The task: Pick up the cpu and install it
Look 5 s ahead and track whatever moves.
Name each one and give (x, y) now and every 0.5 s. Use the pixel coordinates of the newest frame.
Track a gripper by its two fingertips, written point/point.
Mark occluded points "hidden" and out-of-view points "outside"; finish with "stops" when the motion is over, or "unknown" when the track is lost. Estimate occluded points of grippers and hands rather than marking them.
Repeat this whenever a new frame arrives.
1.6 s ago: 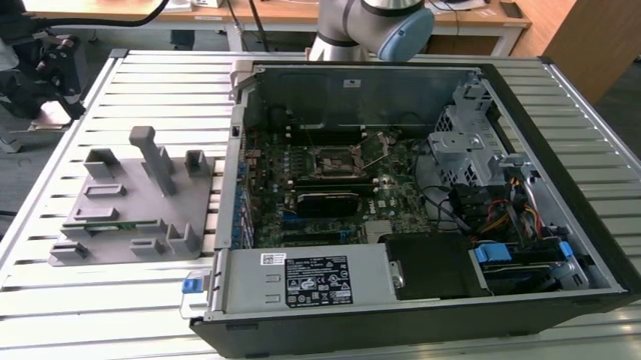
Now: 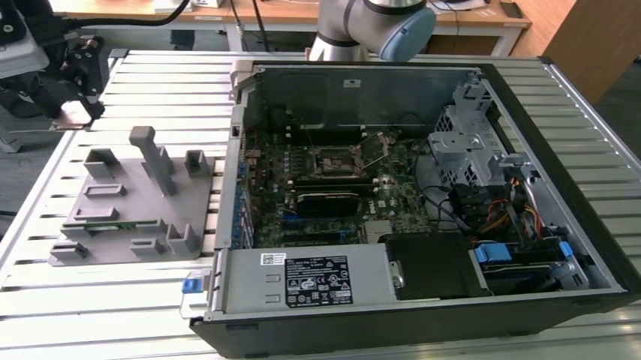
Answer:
square silver CPU: (72, 116) (82, 116) (92, 117) (101, 117) (111, 117) (120, 117) (129, 117) (138, 117) (143, 117) (149, 116) (154, 114)
gripper: (101, 120)/(64, 119) (107, 120)/(70, 119) (117, 120)/(80, 119) (130, 120)/(94, 119) (139, 120)/(102, 119) (147, 120)/(111, 119) (156, 120)/(120, 119) (163, 120)/(128, 119) (169, 120)/(134, 119) (174, 118)/(139, 117) (179, 117)/(144, 116)

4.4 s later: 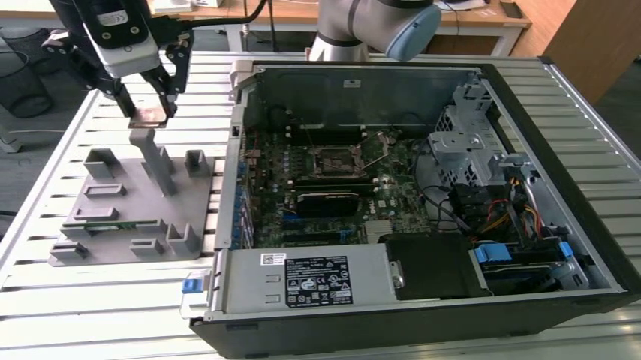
square silver CPU: (148, 116) (153, 114) (159, 113) (166, 112) (171, 112) (176, 112) (181, 111) (186, 111) (191, 111) (196, 111) (203, 111)
gripper: (173, 119)/(138, 118) (178, 117)/(143, 116) (184, 116)/(149, 116) (189, 116)/(154, 115) (194, 116)/(159, 115) (199, 116)/(164, 115) (204, 116)/(170, 115) (209, 116)/(174, 115) (213, 115)/(179, 114) (219, 115)/(185, 114) (225, 115)/(191, 114)

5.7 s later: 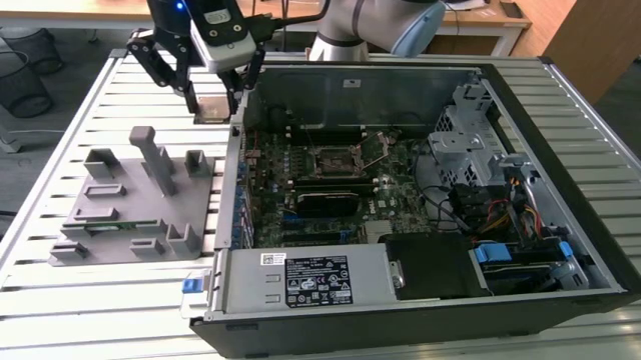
square silver CPU: (212, 110) (220, 110) (227, 110) (234, 110) (242, 110) (249, 110) (256, 110) (263, 110) (268, 109) (273, 107) (278, 105)
gripper: (234, 115)/(200, 114) (241, 115)/(207, 114) (248, 115)/(214, 114) (255, 115)/(221, 114) (261, 115)/(228, 114) (268, 115)/(235, 114) (275, 115)/(242, 114) (282, 115)/(249, 113) (288, 114)/(256, 113) (292, 111)/(260, 110) (296, 110)/(264, 109)

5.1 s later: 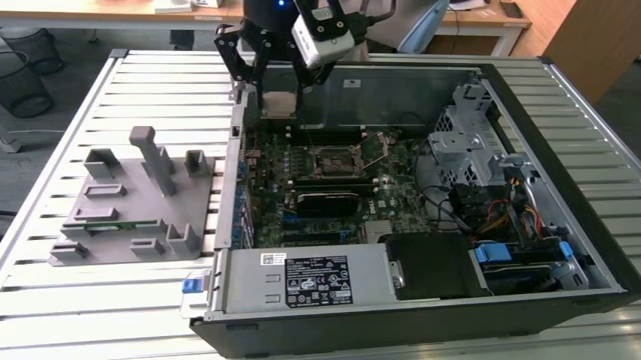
square silver CPU: (279, 105) (287, 104) (295, 103) (303, 102) (311, 100) (320, 99) (327, 98) (332, 98) (336, 97) (340, 97) (343, 97)
gripper: (297, 110)/(264, 109) (301, 109)/(269, 108) (309, 108)/(277, 107) (318, 107)/(287, 105) (327, 105)/(296, 104) (335, 104)/(304, 102) (342, 103)/(312, 102) (349, 102)/(319, 101) (356, 102)/(326, 101) stops

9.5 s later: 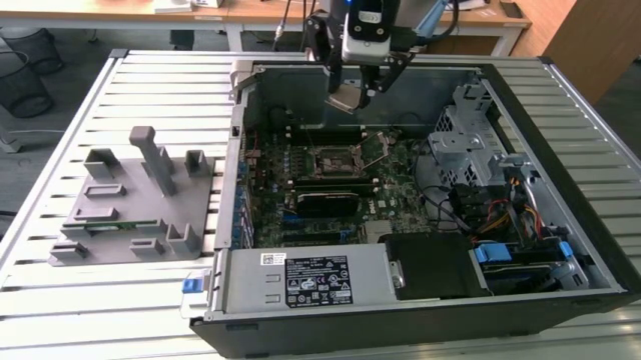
gripper: (361, 109)/(336, 96) (361, 110)/(337, 96) (361, 111)/(338, 96) (361, 111)/(339, 96) (361, 112)/(341, 95) (361, 112)/(342, 95) (360, 112)/(343, 95) (360, 113)/(344, 95) stops

